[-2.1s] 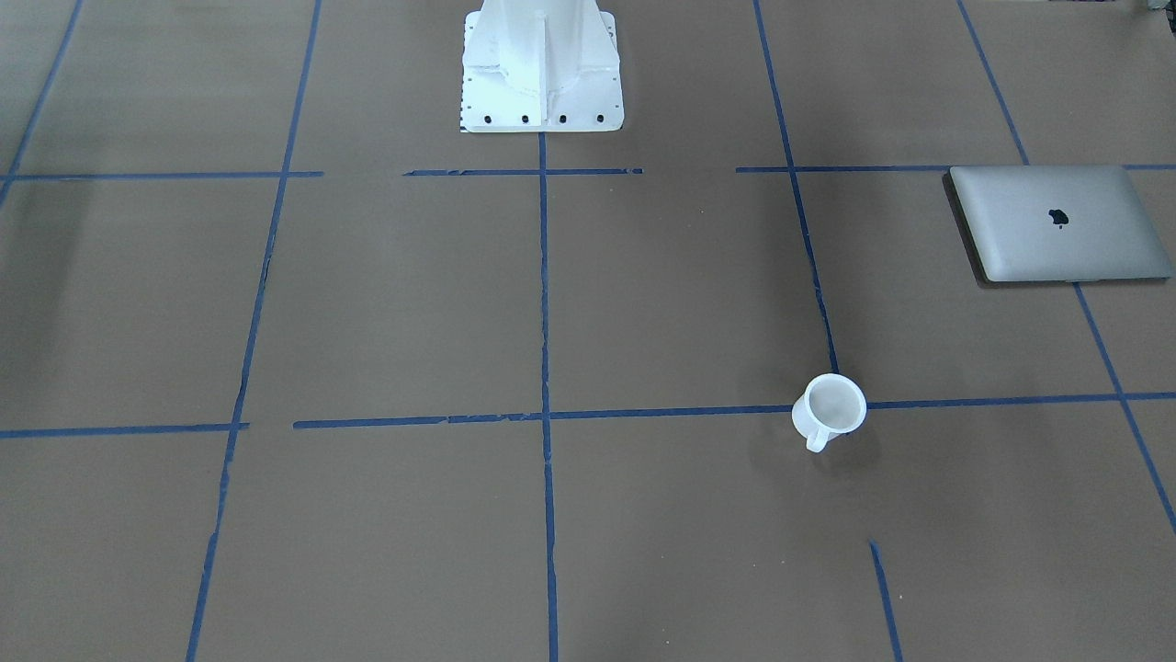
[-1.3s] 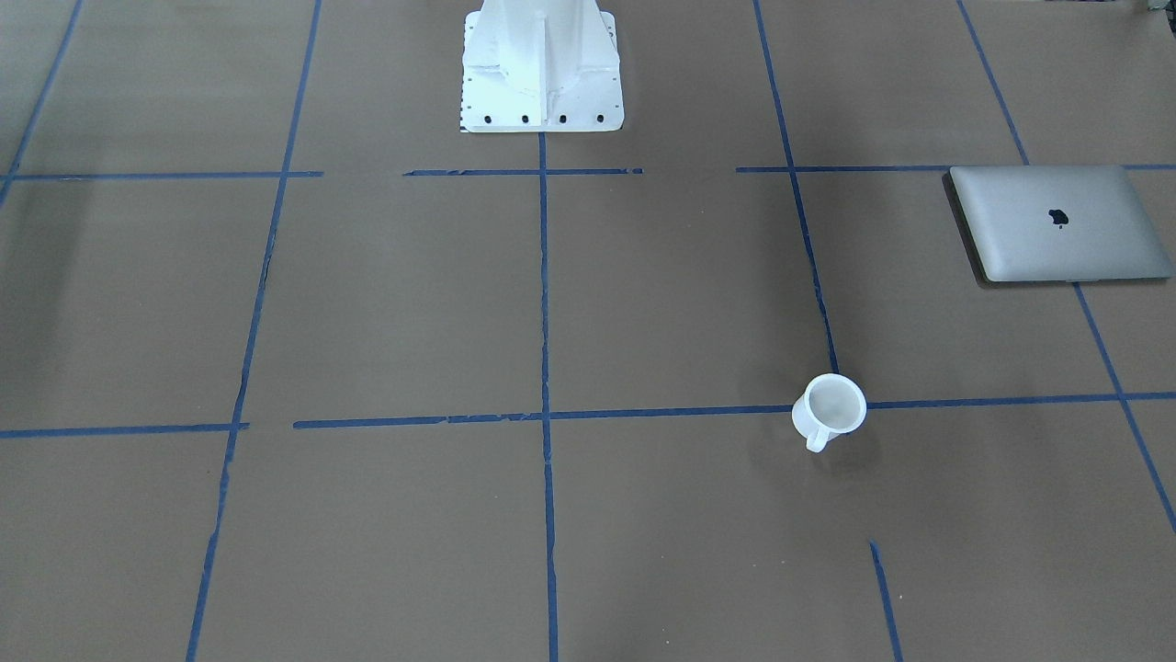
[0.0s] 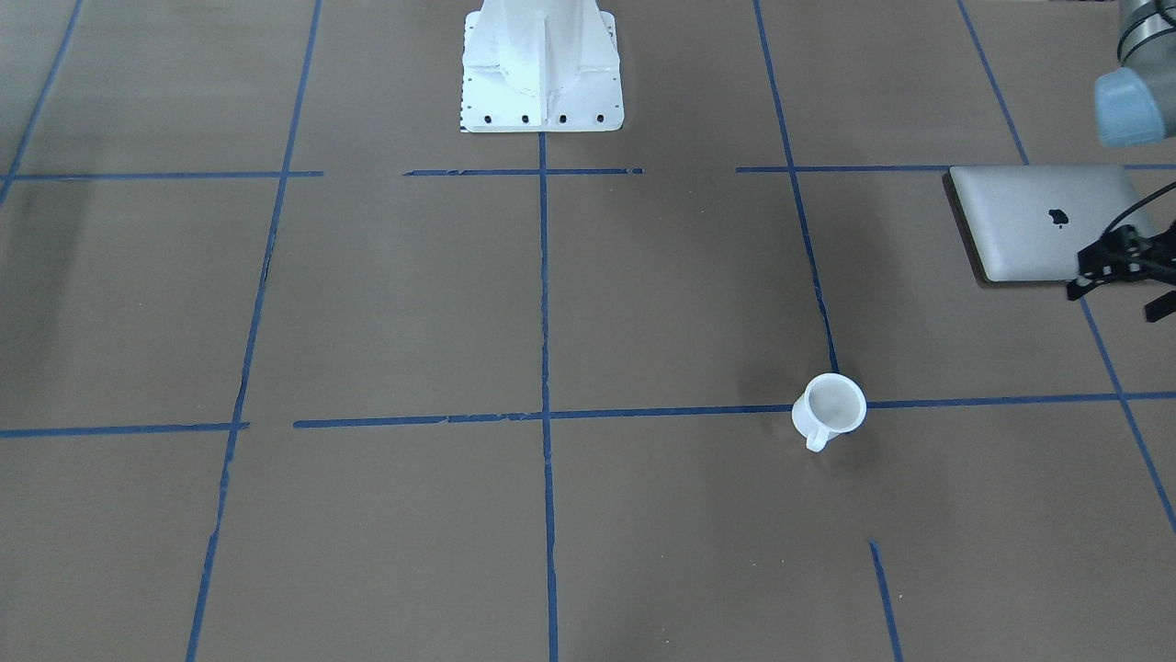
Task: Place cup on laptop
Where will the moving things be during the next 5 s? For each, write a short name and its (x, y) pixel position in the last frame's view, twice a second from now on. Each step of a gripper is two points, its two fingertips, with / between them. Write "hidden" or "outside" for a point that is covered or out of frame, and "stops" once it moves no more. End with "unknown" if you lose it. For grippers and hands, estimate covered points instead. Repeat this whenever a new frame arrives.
white cup: (829, 410) (829, 410) (829, 410) (829, 410) (829, 410) (838, 404) (878, 367) (972, 283) (1067, 216) (1073, 209) (1078, 201)
robot's left gripper: (1048, 358)/(977, 335) (922, 419)/(850, 396) (879, 462)/(810, 441) (851, 456)/(789, 436) (838, 453)/(788, 437) (817, 448)/(804, 444) (869, 425)/(857, 422) (982, 324)/(970, 322) (1075, 258)/(1063, 257) (1093, 250)/(1083, 250) (1091, 236)/(1082, 236)

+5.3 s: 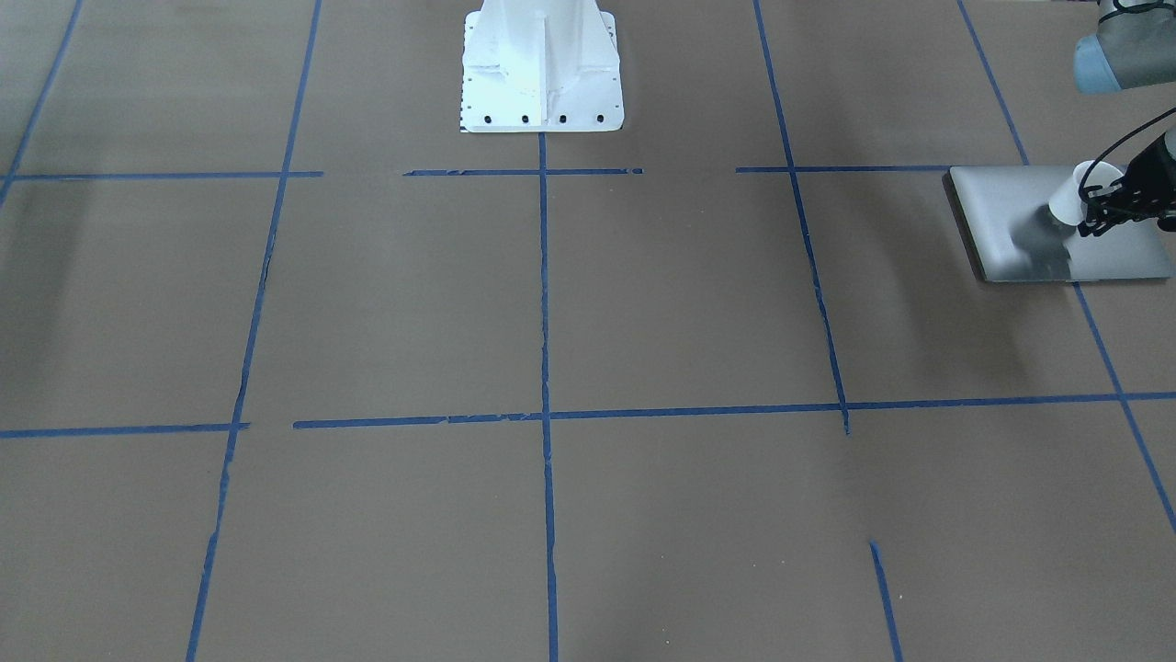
robot's left gripper: (1090, 231)/(1081, 231) (1090, 229)/(1080, 229) (1105, 228)/(1063, 226) (1164, 209)/(1107, 201) outside outside outside outside outside outside outside

